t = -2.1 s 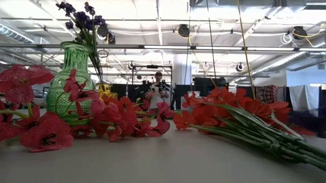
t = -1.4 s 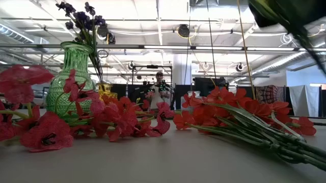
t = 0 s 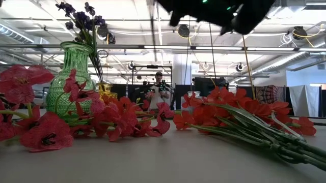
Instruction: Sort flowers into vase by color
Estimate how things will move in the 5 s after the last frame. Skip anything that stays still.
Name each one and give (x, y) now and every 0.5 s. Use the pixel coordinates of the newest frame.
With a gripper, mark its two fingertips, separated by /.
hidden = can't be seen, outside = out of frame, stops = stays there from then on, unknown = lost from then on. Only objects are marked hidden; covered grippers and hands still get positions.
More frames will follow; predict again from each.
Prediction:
purple flower bunch: (152, 13) (136, 15) (120, 17) (113, 18) (111, 19) (109, 21) (106, 18) (103, 20) (101, 25) (98, 31) (93, 35)
robot's right gripper: outside outside (112, 14)/(112, 14) (109, 16)/(109, 16) (109, 20)/(109, 20) (105, 20)/(105, 20) (104, 14)/(104, 14) (100, 25)/(100, 25) (99, 29)/(99, 29) (99, 48)/(103, 52) (101, 49)/(106, 57)

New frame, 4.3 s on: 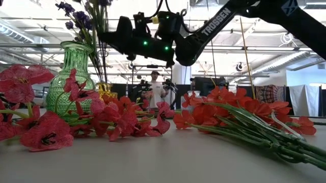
purple flower bunch: (100, 28) (96, 36) (91, 35) stops
robot's left gripper: outside outside outside outside outside outside outside (150, 32)/(154, 28) (156, 61)/(160, 59) (157, 82)/(160, 80) (160, 91)/(162, 91)
robot's right gripper: (100, 36)/(101, 38) (97, 48)/(102, 55) (115, 47)/(119, 57) (146, 52)/(145, 60) (162, 59)/(160, 66) (192, 16)/(185, 26) (225, 5)/(214, 18) (236, 40)/(225, 49) (228, 46)/(219, 56) (229, 46)/(219, 56) (232, 42)/(220, 53)

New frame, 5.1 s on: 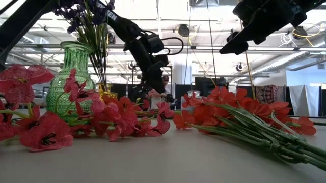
robot's left gripper: (161, 91)/(163, 90) (167, 90)/(171, 89) (159, 95)/(162, 95) (156, 94)/(159, 95) (156, 99)/(160, 100) (153, 111)/(156, 112) (154, 111)/(157, 113) (152, 114)/(155, 116) (151, 116)/(151, 116) (154, 112)/(154, 112) (166, 92)/(166, 92)

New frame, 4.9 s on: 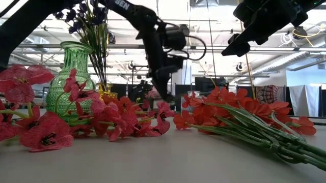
purple flower bunch: (196, 102) (203, 73) (198, 51) hidden hidden hidden hidden hidden (132, 10) stops
robot's left gripper: (164, 97)/(164, 97) (174, 69)/(174, 69) (162, 37)/(162, 37) outside outside outside outside outside (136, 18)/(136, 18) (130, 14)/(130, 14) (128, 10)/(128, 10)
robot's right gripper: (234, 42)/(222, 55) (235, 43)/(222, 55) (235, 43)/(222, 55) (235, 42)/(222, 55) (233, 41)/(221, 54) (233, 41)/(221, 53) (232, 40)/(220, 53) (225, 65)/(215, 75) (207, 58)/(199, 68) (189, 19)/(184, 33) outside/(184, 15)

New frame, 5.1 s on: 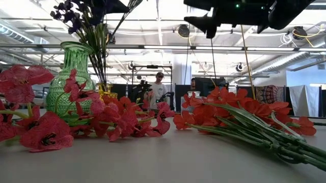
purple flower bunch: (130, 9) (129, 9) (130, 9) (130, 9) (131, 9) (132, 10) (133, 12) (133, 13) (128, 19) (126, 24) (125, 26)
robot's left gripper: (128, 10)/(128, 10) (129, 8)/(129, 8) (128, 9)/(128, 9) (128, 8)/(128, 8) (133, 6)/(133, 6) (133, 7)/(133, 6) (133, 8)/(134, 3) outside outside outside outside
robot's right gripper: (183, 3)/(183, 19) outside/(170, 15) outside/(147, 4) outside/(143, 6) outside outside outside outside (131, 7)/(131, 7) (126, 17)/(126, 17) (124, 19)/(124, 19)

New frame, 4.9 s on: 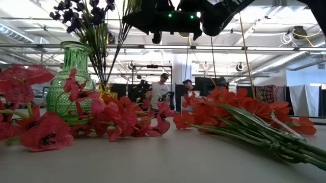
purple flower bunch: (125, 24) (124, 30) (124, 32) (124, 33) (124, 34) (125, 35) (125, 37) (125, 39) stops
robot's left gripper: outside outside outside outside outside outside outside outside (78, 5)/(79, 1) (63, 20)/(63, 14) (63, 32)/(64, 25)
robot's right gripper: (125, 19)/(125, 19) (121, 28)/(121, 28) (120, 30)/(121, 31) (117, 29)/(123, 36) (113, 25)/(119, 35) (112, 32)/(119, 40) (125, 36)/(129, 42) (149, 54)/(150, 59) (183, 52)/(184, 56) (216, 27)/(214, 34) (244, 34)/(241, 41)

